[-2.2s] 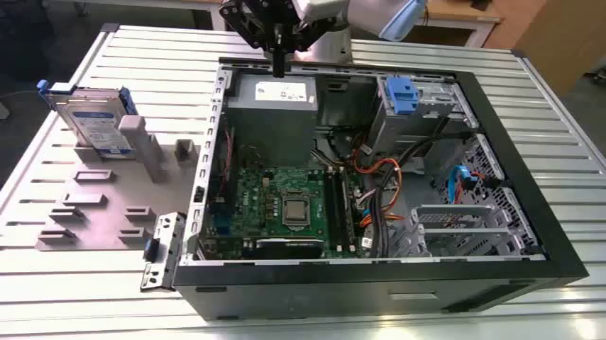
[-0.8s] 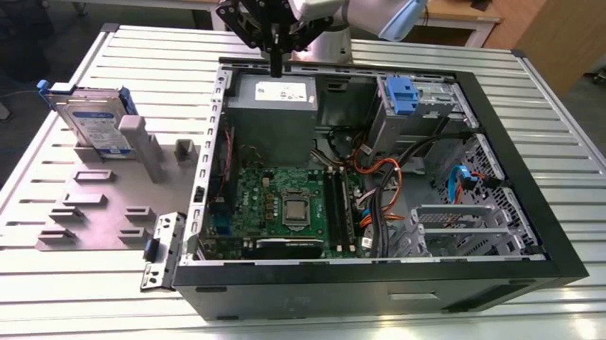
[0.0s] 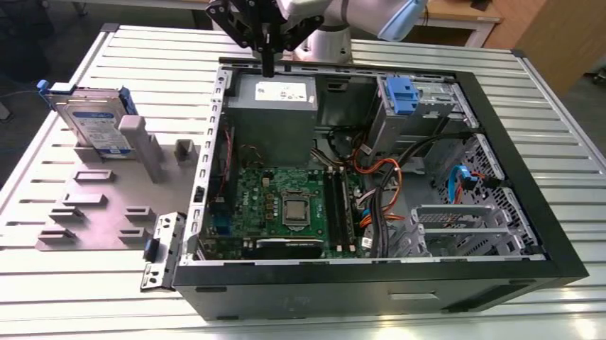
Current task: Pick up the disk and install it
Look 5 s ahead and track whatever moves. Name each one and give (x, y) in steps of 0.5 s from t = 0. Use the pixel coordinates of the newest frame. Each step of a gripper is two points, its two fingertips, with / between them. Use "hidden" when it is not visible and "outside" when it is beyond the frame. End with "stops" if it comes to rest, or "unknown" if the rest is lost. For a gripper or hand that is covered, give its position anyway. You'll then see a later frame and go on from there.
black robot gripper: (265, 76)/(271, 76) (259, 76)/(265, 76) (253, 75)/(258, 75) (245, 75)/(250, 75) (237, 75)/(242, 75) (229, 75)/(235, 75) (226, 75)/(231, 75) (225, 75)/(230, 75) stops

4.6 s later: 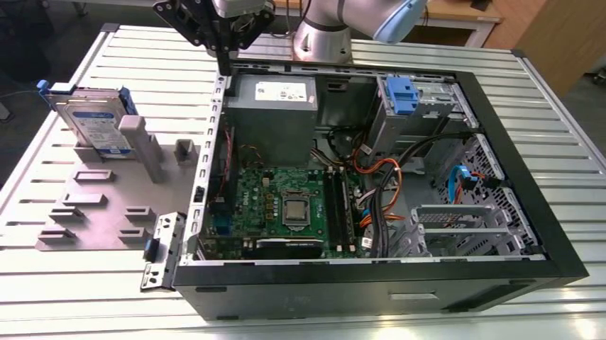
black robot gripper: (223, 75)/(228, 75) (220, 75)/(226, 75) (215, 75)/(221, 75) (210, 75)/(216, 75) (203, 74)/(208, 74) (197, 74)/(203, 74) (193, 74)/(199, 74) (192, 74)/(198, 74) (191, 74)/(197, 74) stops

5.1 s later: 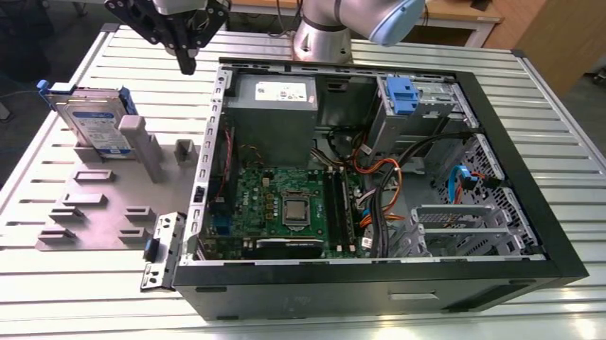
black robot gripper: (186, 74)/(191, 74) (178, 74)/(184, 74) (171, 74)/(177, 74) (165, 73)/(171, 73) (159, 73)/(165, 73) (153, 73)/(159, 73) (149, 73)/(154, 73) (144, 73)/(150, 73) (140, 73)/(146, 73) (136, 72)/(141, 72) (132, 72)/(137, 72)

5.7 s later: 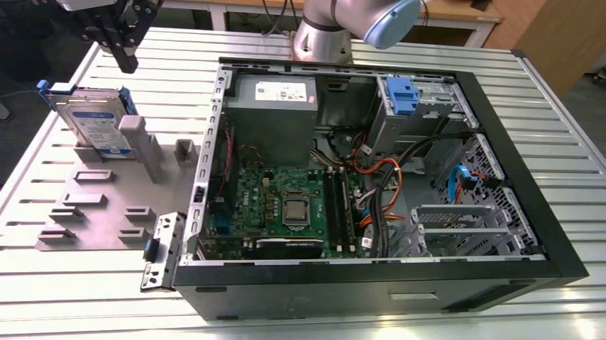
black robot gripper: (126, 72)/(132, 72) (125, 72)/(130, 72) (124, 72)/(129, 72) (122, 72)/(128, 72) (122, 72)/(128, 72) (119, 72)/(125, 72) (114, 72)/(119, 72) (108, 72)/(114, 72) (104, 72)/(110, 72) stops

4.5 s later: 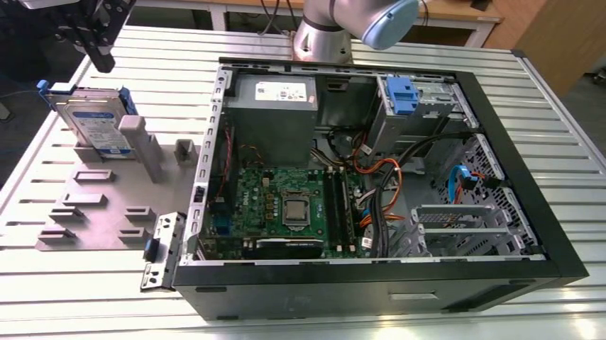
black robot gripper: (102, 72)/(108, 72) (101, 72)/(107, 72) (99, 72)/(105, 72) (96, 73)/(101, 73) (93, 73)/(99, 73) (91, 73)/(97, 73) (89, 73)/(95, 73) (88, 73)/(93, 73) stops

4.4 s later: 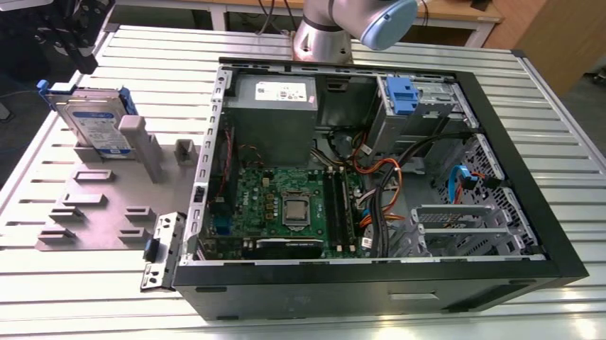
black robot gripper: (84, 73)/(90, 73) (83, 73)/(89, 73) (82, 73)/(88, 73) (81, 73)/(86, 73) (77, 73)/(83, 73) (72, 73)/(78, 73) (68, 73)/(74, 73) (64, 73)/(70, 73) (66, 74)/(72, 74) (70, 77)/(76, 77) (74, 80)/(80, 80)

